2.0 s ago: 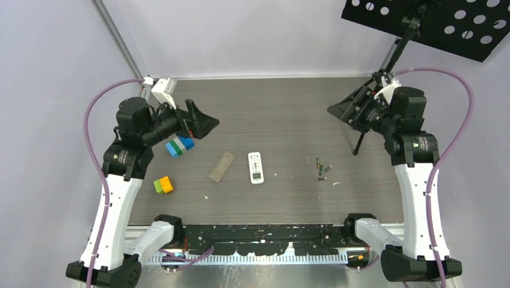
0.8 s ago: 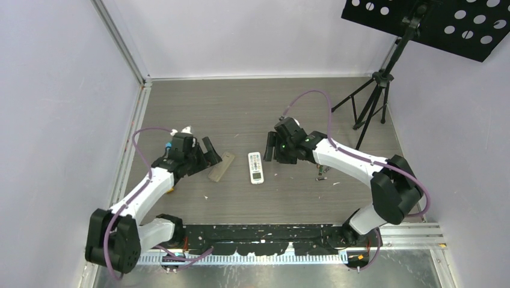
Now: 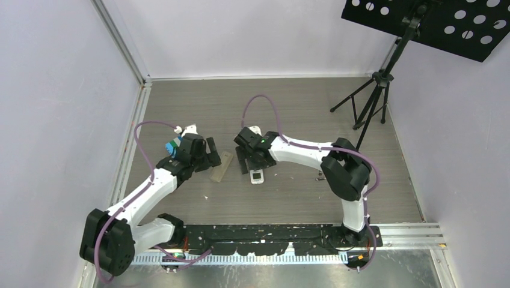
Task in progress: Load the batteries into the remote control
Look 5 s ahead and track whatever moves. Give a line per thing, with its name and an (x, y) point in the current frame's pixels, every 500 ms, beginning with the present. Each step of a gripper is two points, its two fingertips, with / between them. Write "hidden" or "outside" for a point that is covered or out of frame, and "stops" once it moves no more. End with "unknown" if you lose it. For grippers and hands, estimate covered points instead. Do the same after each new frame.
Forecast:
white remote control: (256, 168) (259, 166) (261, 131) (249, 112) (248, 108) (247, 107) (250, 113) (252, 126) (254, 133) (257, 127) (261, 119)
white battery cover: hidden hidden hidden hidden hidden hidden (252, 102) (256, 115) (259, 123) (264, 117) (270, 110)
robot's left gripper: (199, 164)/(219, 158) (197, 165)/(218, 159) (220, 157)/(237, 153) (242, 140)/(248, 138) (247, 129)/(248, 126) (251, 127)/(250, 124) (250, 132)/(253, 133) (246, 142)/(252, 146) (245, 147)/(252, 153) (249, 139)/(258, 143) (254, 126)/(254, 123)
robot's right gripper: (247, 171)/(266, 166) (254, 168)/(266, 164) (254, 131)/(263, 134) (246, 108)/(250, 112) (245, 106)/(246, 111) (244, 106)/(244, 110) (249, 113)/(256, 119) (251, 117)/(263, 123) (253, 123)/(256, 125) (259, 113)/(261, 115) (269, 101)/(269, 103)

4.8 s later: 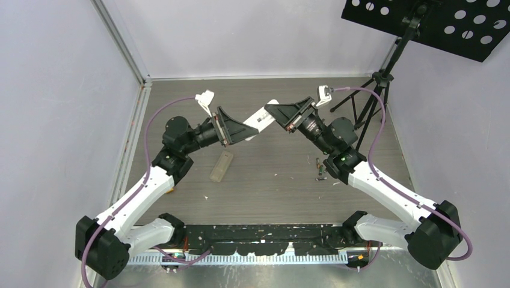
white remote control: (261, 120) (261, 117) (260, 117) (264, 134) (263, 150) (264, 152) (264, 148) (264, 143) (262, 149) (259, 160) (255, 170)
white battery cover: (269, 111) (270, 109) (269, 109) (274, 130) (274, 148) (276, 151) (276, 149) (276, 145) (273, 151) (268, 161) (264, 171)
robot's left gripper: (254, 133)/(258, 130) (253, 123)/(253, 120) (255, 119)/(255, 118) (258, 132)/(259, 131) (257, 151)/(259, 151) (260, 151)/(261, 151) (259, 150)/(259, 150) (258, 143)/(258, 144) (257, 143)/(258, 143) (252, 165)/(254, 164) (250, 174)/(253, 172)
robot's right gripper: (266, 106)/(266, 108) (269, 101)/(268, 103) (266, 103)/(265, 105) (272, 117)/(279, 127) (273, 136)/(283, 145) (269, 146)/(270, 147) (271, 150)/(271, 150) (272, 142)/(272, 142) (272, 136)/(278, 142) (275, 151)/(281, 155) (265, 164)/(272, 169)

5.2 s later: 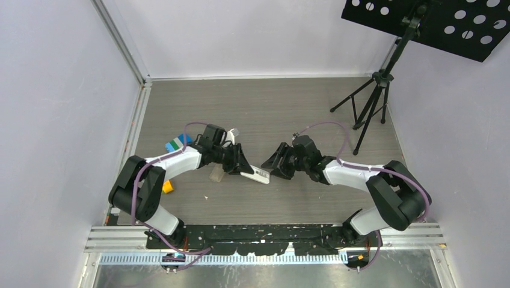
white remote control: (254, 173) (254, 173) (253, 173) (252, 172) (251, 170) (252, 169) (253, 169) (252, 167) (249, 161) (260, 172) (264, 178)
white battery cover: (262, 174) (262, 174) (261, 173) (260, 171) (259, 170) (260, 169) (262, 169) (272, 172) (292, 181) (292, 181) hidden
robot's left gripper: (250, 174)/(253, 172) (250, 174)/(253, 172) (250, 173)/(253, 172) (249, 173)/(252, 171) (248, 170)/(251, 169) (250, 170)/(253, 169) (250, 170)/(253, 169) (250, 168)/(254, 168) (245, 159)/(250, 159) (255, 170)/(258, 173) (258, 176)/(259, 180)
robot's right gripper: (262, 166)/(271, 172) (259, 167)/(268, 174) (258, 167)/(268, 175) (258, 164)/(265, 174) (258, 162)/(263, 171) (260, 162)/(265, 171) (262, 162)/(267, 171) (270, 158)/(277, 166) (279, 167)/(290, 174) (271, 168)/(280, 162) (267, 188)/(270, 178)

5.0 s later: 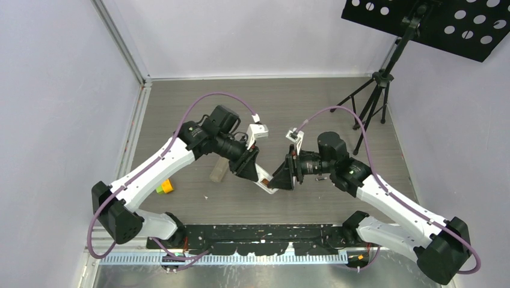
white remote control: (264, 178) (265, 175) (268, 163) (269, 156) (264, 154) (258, 157) (258, 159) (257, 161) (257, 161) (261, 165) (255, 159)
small dark battery: hidden hidden hidden hidden hidden hidden hidden hidden (328, 168) hidden (277, 156)
robot's left gripper: (258, 175)/(259, 179) (258, 180)/(258, 183) (267, 144)/(273, 155) (275, 137)/(276, 138) (269, 138)/(272, 140) (264, 141)/(267, 142) (263, 145)/(266, 147) (262, 146)/(266, 147) (263, 146)/(266, 148) (266, 150)/(269, 151) (259, 142)/(262, 142)
robot's right gripper: (268, 185)/(272, 176) (264, 191)/(264, 188) (267, 170)/(268, 167) (267, 163)/(267, 160) (273, 157)/(283, 153) (301, 148)/(313, 153) (320, 159)/(326, 162) (329, 168)/(334, 171) (330, 168)/(332, 169) (328, 156)/(329, 157) (282, 149)/(284, 149)

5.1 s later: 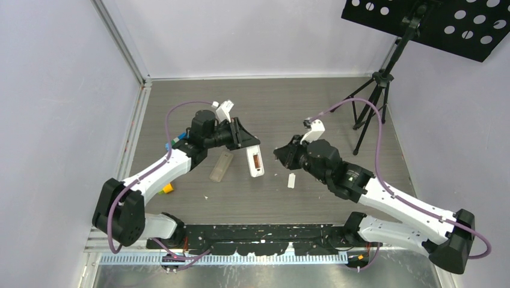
white remote control: (254, 158) (256, 160) (258, 160) (258, 158) (258, 158) (258, 156) (259, 149) stops
small dark battery: (277, 156) (267, 158) (261, 161) (261, 162) (261, 162) (261, 159) (262, 152) stops
robot's left gripper: (257, 142)/(260, 142) (258, 146)/(261, 145) (260, 145)/(262, 143) (259, 144)/(261, 141) (259, 144)/(261, 141) (259, 142)/(260, 140) (258, 133)/(260, 131) stops
robot's right gripper: (276, 151)/(278, 151) (260, 154)/(262, 154) (259, 152)/(261, 152) (260, 158)/(264, 156) (261, 161)/(270, 157) (266, 151)/(281, 158) (261, 148)/(269, 162) (262, 140)/(265, 156) (264, 137)/(264, 152) stops

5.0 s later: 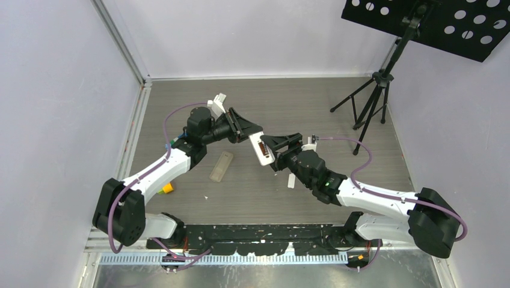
white remote control: (261, 146) (260, 146) (261, 146) (261, 145) (261, 147) (257, 151) (249, 156) stops
small dark battery: (264, 149) (263, 149) (265, 147) (265, 147) (264, 148) (260, 154) (252, 162) stops
robot's left gripper: (260, 130)/(261, 128) (260, 132)/(261, 129) (260, 132)/(261, 129) (260, 131)/(261, 128) (259, 132)/(261, 128) (257, 135)/(259, 133) (252, 140)/(254, 141) (254, 144)/(255, 146) stops
robot's right gripper: (262, 137)/(263, 150) (261, 138)/(261, 146) (263, 137)/(265, 150) (265, 139)/(269, 151) (265, 141)/(267, 147) (265, 145)/(273, 151) (295, 141)/(306, 148) (318, 164)/(327, 169) (322, 171)/(329, 174) (320, 171)/(325, 174) (322, 171)/(322, 171)

